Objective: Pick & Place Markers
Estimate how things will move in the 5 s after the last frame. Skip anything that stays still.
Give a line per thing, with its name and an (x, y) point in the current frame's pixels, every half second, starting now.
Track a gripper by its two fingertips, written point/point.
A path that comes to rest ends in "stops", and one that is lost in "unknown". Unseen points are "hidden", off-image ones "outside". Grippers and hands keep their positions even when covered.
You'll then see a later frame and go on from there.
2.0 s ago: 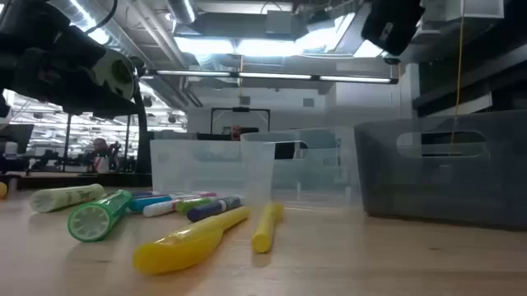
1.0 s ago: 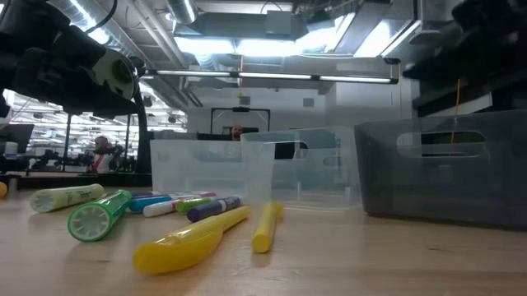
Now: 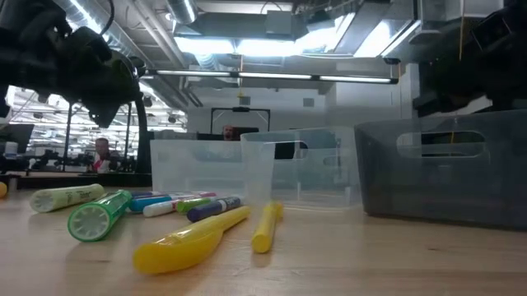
pale green marker: (68, 197) (68, 197) (68, 197) (68, 197) (68, 197) (68, 197) (68, 197) (68, 197) (60, 197) (53, 197) (56, 179)
robot's left gripper: (142, 96)/(138, 88) (135, 51)/(127, 37) (160, 48)/(153, 35) (148, 70)/(140, 50) (157, 69)/(159, 43) (58, 127)/(85, 109) (64, 168)/(89, 158) (60, 184)/(86, 178) (57, 208)/(83, 203) (59, 208)/(73, 205) (74, 189)/(82, 186)
robot's right gripper: (443, 73)/(428, 82) (431, 71)/(421, 78) stops

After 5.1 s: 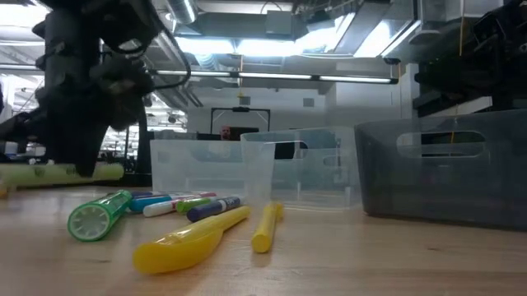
pale green marker: (58, 174) (122, 109) (190, 43) (227, 9) (251, 9) (272, 26) (288, 54) (304, 83) (312, 112) (312, 120) (315, 143)
robot's left gripper: (79, 179)/(86, 176) (147, 115)/(151, 108) (216, 32)/(216, 21) outside outside (272, 11)/(272, 5) (303, 45)/(305, 41) (317, 80)/(319, 77) (318, 110)/(321, 106) (318, 119)/(321, 114) (316, 134)/(320, 129)

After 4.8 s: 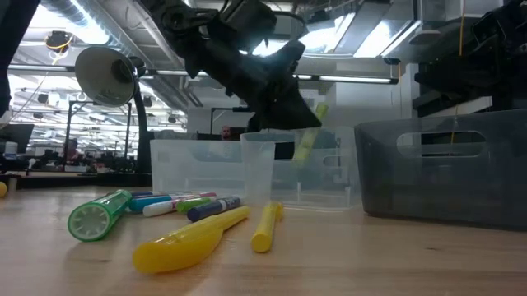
pale green marker: (310, 136) (323, 155) (306, 192) (290, 191) stops
robot's left gripper: (317, 132)/(320, 128) (318, 131)/(325, 123) (318, 131)/(325, 123) (321, 127)/(327, 119) (318, 88)/(321, 79) (269, 56)/(271, 48) (187, 72)/(191, 61) (90, 66)/(96, 55) outside outside outside

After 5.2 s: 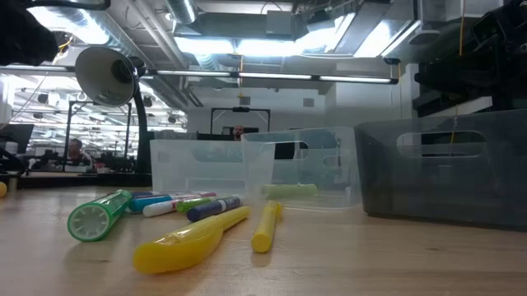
light blue marker: hidden hidden hidden hidden hidden (9, 197) (48, 195) (103, 185) (155, 164) (200, 139) (244, 110)
green Sharpie highlighter: (100, 215) (100, 215) (100, 215) (100, 215) (100, 215) (100, 215) (100, 216) (106, 216) (113, 215) stops
white marker with blue cap: hidden hidden hidden hidden hidden hidden (45, 213) (77, 209) (110, 205) (127, 202) (144, 199)
marker with teal cap: (163, 201) (163, 201) (163, 201) (163, 201) (163, 201) (163, 201) (165, 201) (170, 201) (177, 202) (184, 202) (190, 202)
white marker with pink cap: (178, 204) (178, 204) (178, 204) (178, 204) (178, 204) (178, 204) (178, 204) (182, 204) (188, 204) (193, 205) (197, 206)
robot's left gripper: outside outside outside outside outside outside outside (108, 194)/(111, 188) (150, 186)/(151, 180) (195, 165)/(195, 158) (257, 116)/(256, 108)

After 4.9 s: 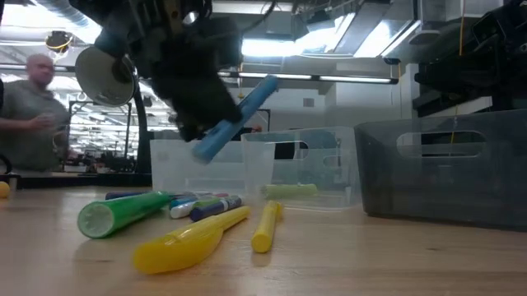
light blue marker: (236, 118) (277, 74) (299, 51) (294, 59) (294, 63) (315, 80) (331, 103) (330, 117) (319, 125) (311, 136) (314, 156)
green Sharpie highlighter: (123, 213) (90, 212) (70, 211) stops
white marker with blue cap: (142, 199) (155, 198) (163, 197) stops
robot's left gripper: (242, 129)/(241, 120) (294, 80)/(295, 73) (309, 63)/(312, 60) (295, 69)/(298, 67) (296, 73)/(299, 71) (312, 84)/(315, 82) (338, 113)/(342, 112) (328, 122)/(332, 121) (316, 129)/(321, 128) (310, 143)/(316, 141) (309, 168)/(315, 166)

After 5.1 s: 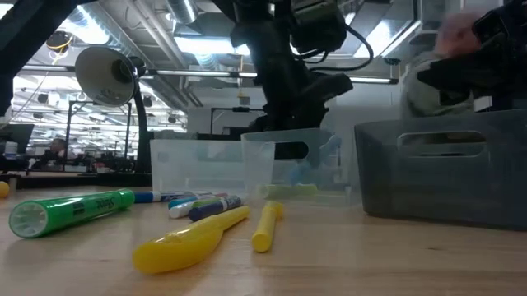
light blue marker: (315, 160) (318, 177) (316, 192) stops
robot's left gripper: (309, 168)/(315, 166) (314, 165)/(325, 163) (310, 155)/(319, 152) (294, 119)/(300, 114) (274, 90)/(281, 85) (219, 85)/(223, 84) (190, 102)/(191, 103) (165, 113)/(165, 113) (93, 154)/(93, 154) (29, 159)/(38, 161) outside

